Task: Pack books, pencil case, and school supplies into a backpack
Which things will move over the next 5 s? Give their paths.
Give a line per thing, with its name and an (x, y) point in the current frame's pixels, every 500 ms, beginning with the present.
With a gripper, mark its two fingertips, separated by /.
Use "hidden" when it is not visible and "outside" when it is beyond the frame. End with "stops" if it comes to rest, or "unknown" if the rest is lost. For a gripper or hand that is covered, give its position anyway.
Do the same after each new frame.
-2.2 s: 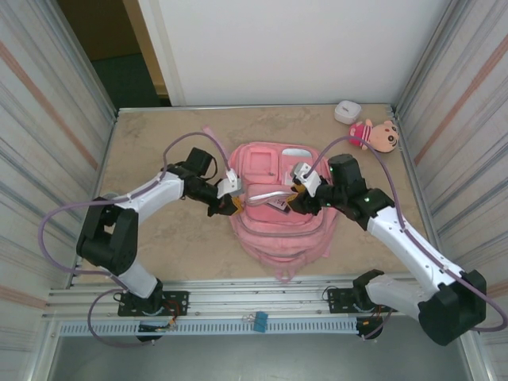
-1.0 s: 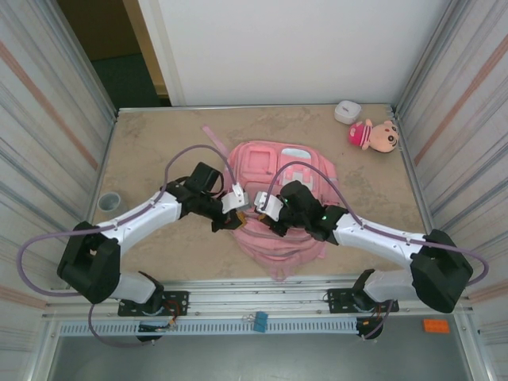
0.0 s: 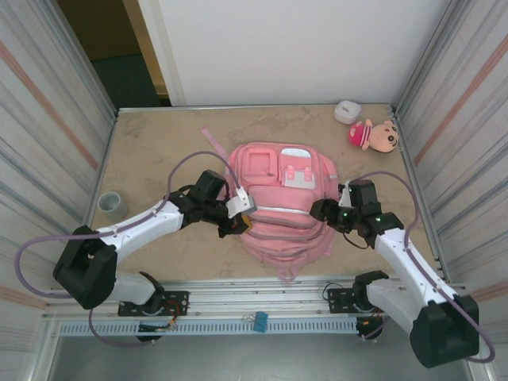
pink backpack: (282, 205) (278, 203) (274, 201) (271, 199) (271, 199) (272, 199) (273, 200) (274, 200) (274, 199) (274, 198) (268, 201)
robot's left gripper: (252, 226)/(252, 226) (256, 228)/(256, 229) (266, 229)/(269, 238) (242, 197)/(246, 220) (247, 207)/(246, 227) (248, 215)/(248, 215) (250, 213)/(250, 214) (251, 212)/(251, 212) (250, 209)/(250, 209) (253, 198)/(255, 217) (282, 202)/(283, 221)
robot's right gripper: (312, 210)/(323, 216) (301, 214)/(308, 219) (292, 203)/(301, 208) (301, 206)/(313, 208) (285, 219)/(297, 217) (275, 225)/(287, 219) (257, 223)/(270, 216) (268, 211)/(270, 211) (304, 206)/(305, 206) (306, 206)/(307, 206) (302, 209)/(303, 209)

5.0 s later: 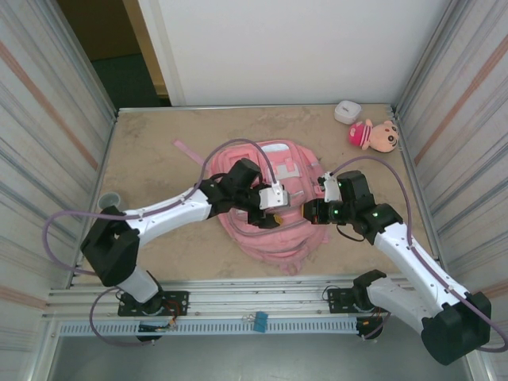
pink backpack: (268, 201) (268, 201) (265, 201) (261, 200) (261, 199) (259, 197) stops
robot's left gripper: (282, 202)/(283, 221) (281, 211)/(281, 212) (275, 212)/(275, 213) (266, 204)/(267, 222) (244, 189)/(254, 202) (234, 202)/(248, 212) (201, 169)/(221, 171) (206, 180)/(225, 180) (152, 149)/(185, 151) (162, 183)/(189, 188) (149, 176)/(176, 175)
robot's right gripper: (302, 209)/(302, 209) (310, 207)/(310, 207) (308, 203)/(308, 203) (310, 190)/(323, 194) (284, 186)/(297, 188) (279, 205)/(293, 207) (302, 167)/(316, 172) (292, 189)/(304, 193) (342, 141)/(370, 147) (339, 188)/(365, 192) (340, 174)/(366, 176)

